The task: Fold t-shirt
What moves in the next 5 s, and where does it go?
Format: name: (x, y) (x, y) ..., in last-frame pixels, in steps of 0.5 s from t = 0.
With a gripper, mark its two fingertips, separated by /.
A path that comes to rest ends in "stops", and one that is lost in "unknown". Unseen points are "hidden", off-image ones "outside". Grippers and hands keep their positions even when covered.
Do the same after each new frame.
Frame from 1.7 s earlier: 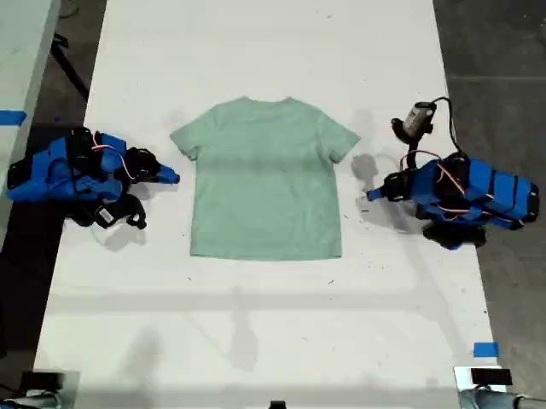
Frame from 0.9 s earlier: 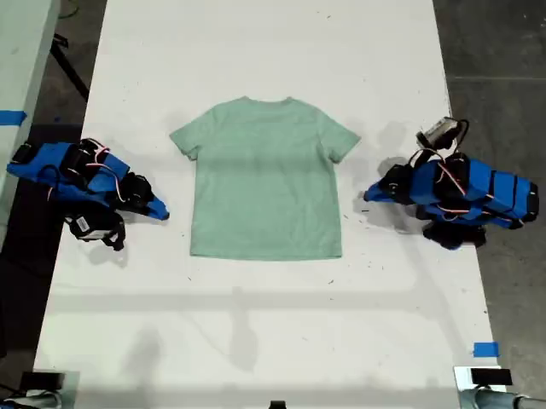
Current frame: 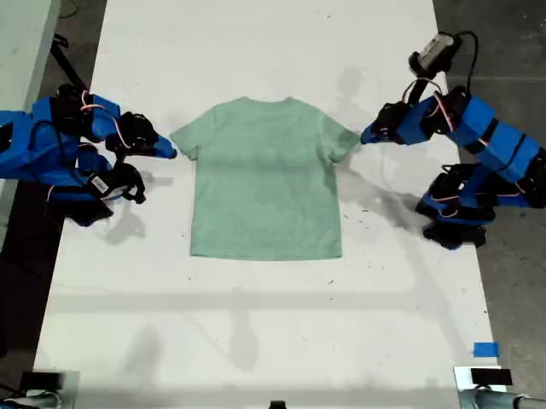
mint green t-shirt: (265, 177) (265, 177) (265, 177) (265, 177) (267, 176) (271, 175) (279, 176) (279, 177) stops
robot's left gripper: (173, 156)/(173, 156) (175, 115)/(175, 115) (173, 107)/(176, 106) (173, 108)/(182, 105) (173, 108)/(178, 107) (173, 109)/(174, 109) (173, 109)/(174, 109) (173, 109)/(174, 109) (173, 109)/(174, 109) (174, 110)/(182, 108) (185, 117)/(202, 114)
robot's right gripper: (365, 139)/(365, 139) (371, 103)/(371, 103) (377, 97)/(371, 95) (371, 115)/(353, 114) (364, 130)/(347, 131) (362, 134)/(360, 134) (376, 122)/(375, 122) (324, 115)/(323, 115) (291, 142)/(289, 142) (306, 122)/(294, 122) (343, 121)/(333, 121)

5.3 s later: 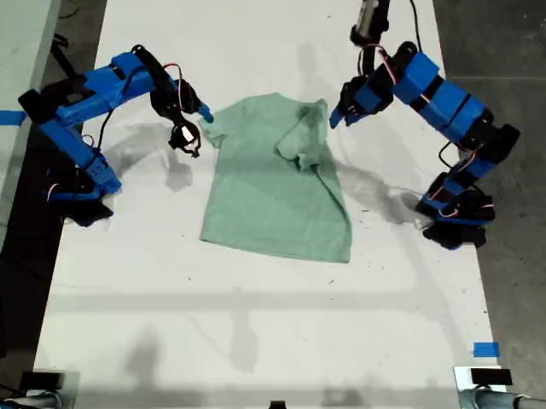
mint green t-shirt: (276, 179) (276, 179) (270, 176) (246, 160) (248, 162) (252, 165) stops
robot's left gripper: (191, 125)/(208, 122) (195, 126)/(211, 123) (194, 123)/(195, 122) (175, 88)/(175, 88) (206, 88)/(207, 88) (251, 111)/(251, 111) (271, 124)/(273, 124) (252, 99)/(271, 99) (205, 136)/(223, 141) (199, 174)/(216, 180) (201, 176)/(217, 181)
robot's right gripper: (346, 122)/(336, 122) (348, 125)/(339, 124) (356, 127)/(347, 126) (356, 129)/(348, 129) (359, 132)/(351, 131) (362, 136)/(354, 135) (363, 144)/(355, 143) (361, 150)/(354, 149) (350, 165)/(334, 166) (331, 188)/(314, 193) (327, 200)/(313, 204)

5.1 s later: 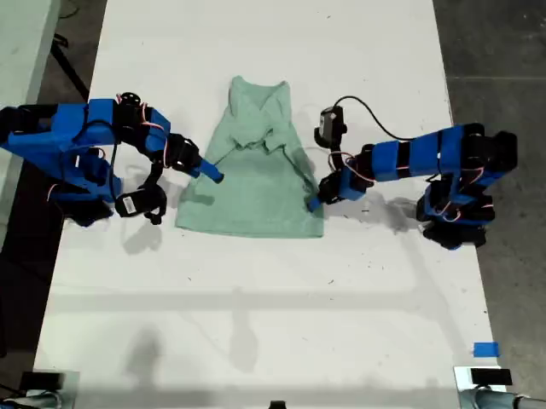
mint green t-shirt: (252, 165) (263, 168) (267, 173) (258, 173) (258, 173) (258, 173) (258, 173) (255, 173) (247, 174) (247, 174) (252, 175)
robot's left gripper: (201, 176)/(217, 181) (200, 177)/(216, 181) (200, 176)/(216, 181) (200, 176)/(216, 180) (200, 175)/(215, 180) (196, 179)/(212, 183) (197, 202)/(214, 206) (198, 206)/(203, 208) (184, 189)/(184, 189) (226, 205)/(226, 205) (250, 218)/(254, 219)
robot's right gripper: (327, 201)/(314, 205) (329, 202)/(328, 203) (327, 195)/(326, 195) (283, 211)/(283, 211) (281, 221)/(270, 224) (302, 196)/(287, 201) (319, 183)/(307, 186) (324, 183)/(312, 186) (322, 184)/(311, 186) (323, 183)/(312, 185) (327, 185)/(316, 187)

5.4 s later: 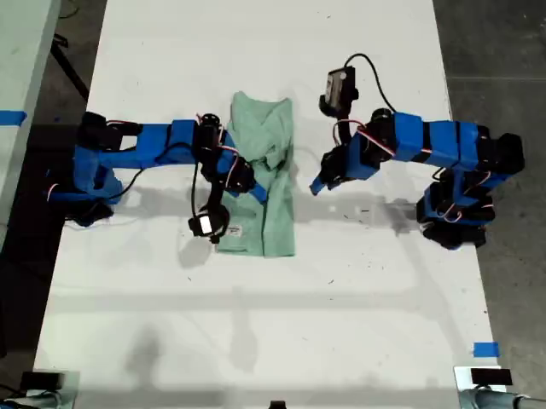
mint green t-shirt: (257, 176) (257, 176) (257, 176) (257, 176) (257, 176) (257, 181) (258, 196) (258, 187) (261, 174) (264, 164) (264, 163)
robot's left gripper: (242, 197)/(262, 204) (198, 200)/(218, 209) (195, 223)/(214, 233) (209, 235)/(227, 246) (216, 236)/(229, 242) (221, 236)/(222, 237) (211, 256)/(212, 256) (211, 249)/(212, 250) (232, 180)/(232, 180) (235, 149)/(236, 149) (225, 112)/(246, 111)
robot's right gripper: (328, 186)/(318, 188) (331, 195)/(324, 197) (313, 215)/(297, 222) (303, 230)/(286, 239) (293, 238)/(279, 246) (290, 240)/(288, 241) (294, 259)/(292, 260) (286, 246)/(285, 246) (287, 185)/(285, 186) (296, 154)/(295, 154) (297, 116)/(277, 116)

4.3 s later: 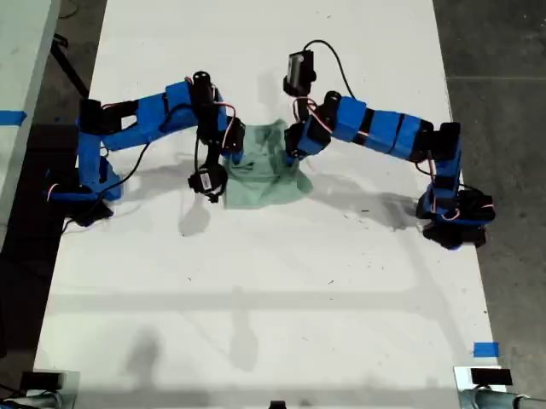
robot's left gripper: (234, 159)/(235, 159) (234, 142)/(244, 144) (192, 84)/(213, 80) (167, 131)/(169, 130) (174, 173)/(174, 173) (176, 183)/(176, 183) stops
robot's right gripper: (293, 160)/(291, 160) (297, 144)/(285, 145) (335, 83)/(321, 78) (379, 128)/(372, 124) (371, 182)/(371, 182) (370, 184)/(370, 184) (353, 167)/(353, 167) (290, 164)/(290, 164) (271, 173)/(270, 173) (268, 175)/(268, 175) (264, 147)/(264, 147)

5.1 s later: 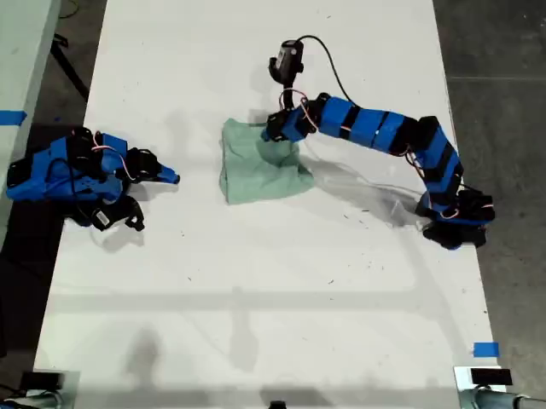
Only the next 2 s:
robot's right gripper: (265, 137)/(265, 137) (283, 115)/(283, 115) (342, 153)/(342, 153) (371, 199)/(370, 199) (370, 195)/(368, 194)

